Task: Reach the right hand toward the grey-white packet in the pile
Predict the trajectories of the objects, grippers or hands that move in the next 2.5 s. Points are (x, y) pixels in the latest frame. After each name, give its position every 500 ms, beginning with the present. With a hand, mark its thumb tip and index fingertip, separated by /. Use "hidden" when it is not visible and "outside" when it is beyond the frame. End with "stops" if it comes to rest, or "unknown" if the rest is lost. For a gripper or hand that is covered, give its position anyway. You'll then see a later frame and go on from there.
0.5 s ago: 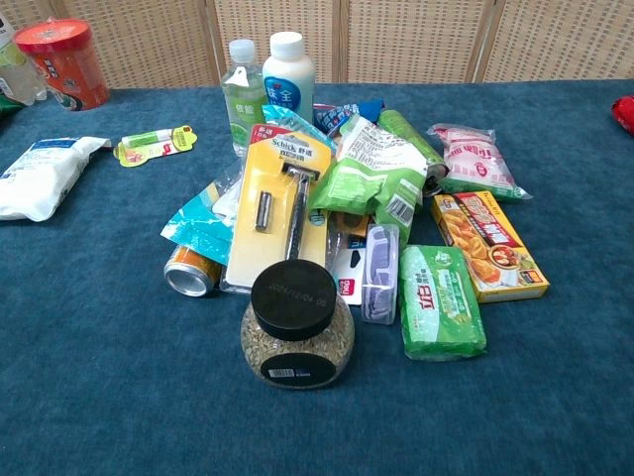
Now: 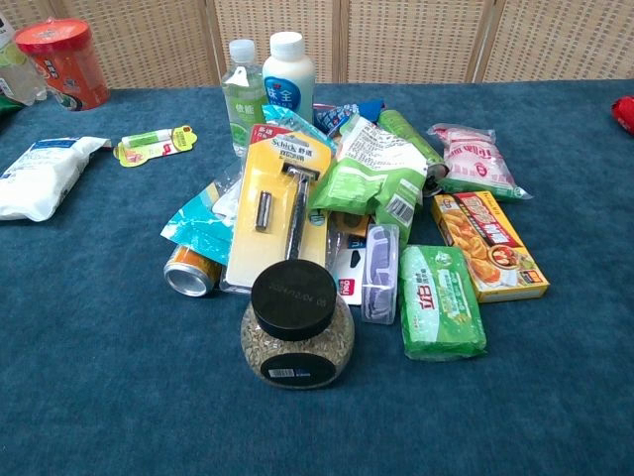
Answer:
green and grey-white packet: (372, 178) (372, 178) (372, 178) (372, 178) (446, 160) (525, 115)
five-fingered robot hand: outside (532, 187)/(491, 81) (443, 212)/(402, 119) (390, 208)/(350, 123) (428, 162)/(425, 119) (470, 116)/(486, 72)

